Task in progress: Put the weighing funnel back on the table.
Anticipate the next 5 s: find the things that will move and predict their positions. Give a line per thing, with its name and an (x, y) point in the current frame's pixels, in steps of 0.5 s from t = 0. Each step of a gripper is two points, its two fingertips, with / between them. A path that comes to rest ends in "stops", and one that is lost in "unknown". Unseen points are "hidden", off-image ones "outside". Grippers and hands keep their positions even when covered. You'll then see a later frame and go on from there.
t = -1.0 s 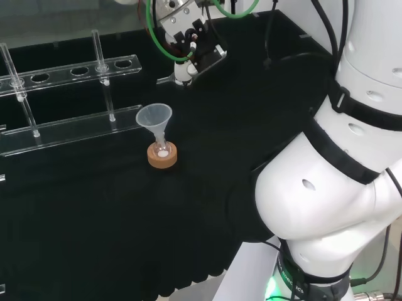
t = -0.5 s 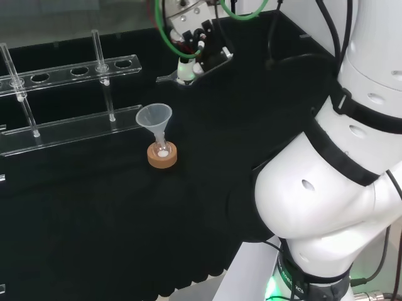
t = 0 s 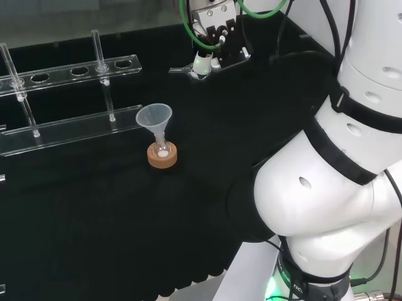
glass weighing funnel: (192, 71) (180, 74) (192, 73) (197, 78) (193, 86) (189, 94) (187, 101) (186, 106) (185, 108) stops
robot gripper: (199, 77)/(199, 67) (189, 80)/(190, 70) (198, 78)/(199, 68) (203, 82)/(203, 73) (199, 90)/(200, 81) (196, 98)/(196, 90) (193, 104)/(193, 96) (191, 109)/(191, 101) (190, 111)/(190, 103) stops

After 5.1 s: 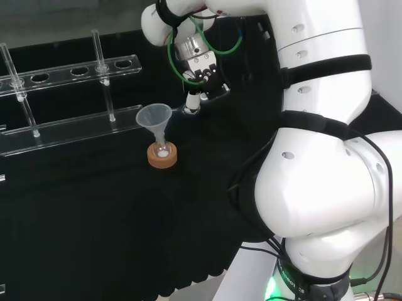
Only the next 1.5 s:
robot gripper: (192, 113)/(192, 105) (193, 112)/(192, 101) (190, 110)/(189, 93) (190, 97)/(189, 78)

